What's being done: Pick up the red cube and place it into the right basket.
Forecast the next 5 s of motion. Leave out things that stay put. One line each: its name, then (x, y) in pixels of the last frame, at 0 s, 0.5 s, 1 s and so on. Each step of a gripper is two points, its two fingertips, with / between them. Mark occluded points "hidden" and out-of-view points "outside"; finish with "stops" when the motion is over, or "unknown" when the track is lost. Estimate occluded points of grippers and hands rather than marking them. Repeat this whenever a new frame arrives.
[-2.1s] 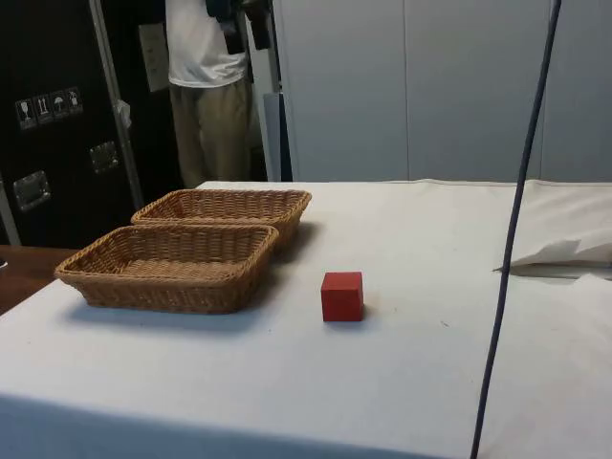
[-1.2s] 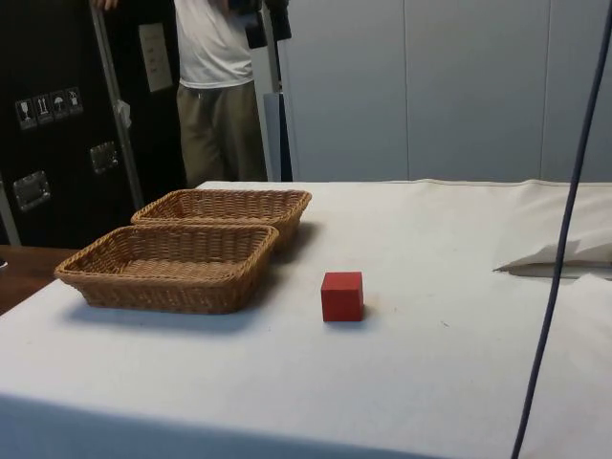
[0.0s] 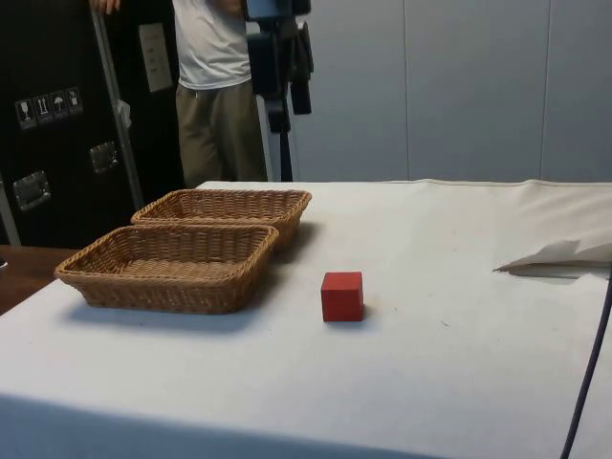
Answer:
red cube: (342, 296) (342, 296) (342, 296) (342, 296) (342, 296) (342, 296) (342, 296) (343, 296) (341, 289) (344, 252) (343, 217)
black robot gripper: (280, 131)/(302, 113) (302, 168)/(321, 147) (324, 205)/(339, 181) (338, 235)/(350, 210) (336, 263)/(348, 234) (338, 290)/(352, 258) (338, 310)/(351, 277) (341, 318)/(348, 299) (338, 313)/(346, 294) (341, 275)/(348, 259) (339, 239)/(347, 225)

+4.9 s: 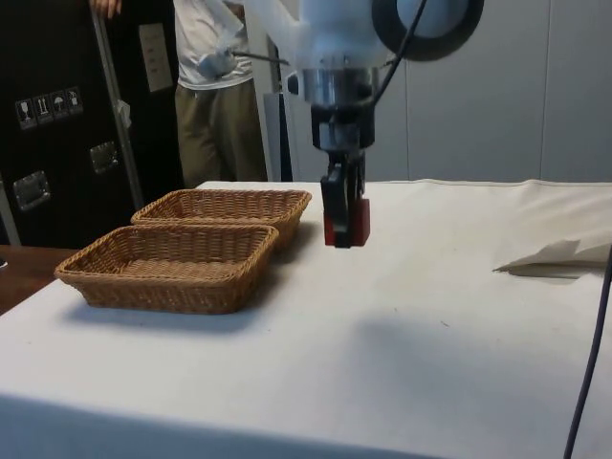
red cube: (346, 222) (331, 196) (316, 169) (300, 149) (281, 153) (263, 159) (247, 169) (235, 181) (232, 193) (229, 203) (228, 211)
black robot gripper: (342, 245)/(350, 230) (327, 217)/(336, 205) (312, 190)/(322, 179) (295, 169)/(307, 159) (276, 172)/(288, 163) (257, 177)/(270, 168) (241, 186)/(254, 178) (230, 198)/(242, 189) (225, 209)/(240, 198) (220, 214)/(238, 197) (215, 214)/(237, 194)

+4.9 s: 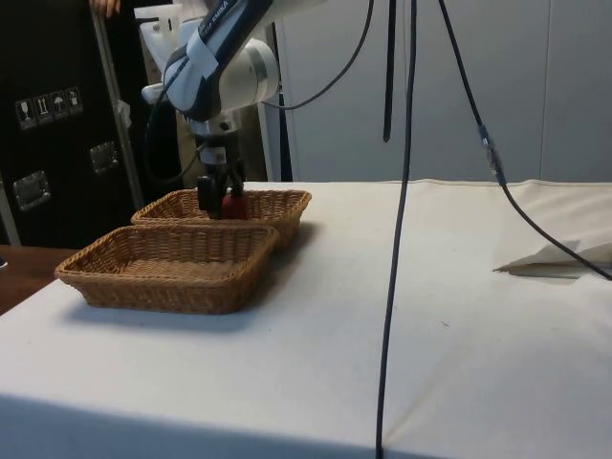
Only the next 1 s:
black robot gripper: (215, 218)/(237, 197) (215, 198)/(236, 180) (215, 170)/(236, 155)

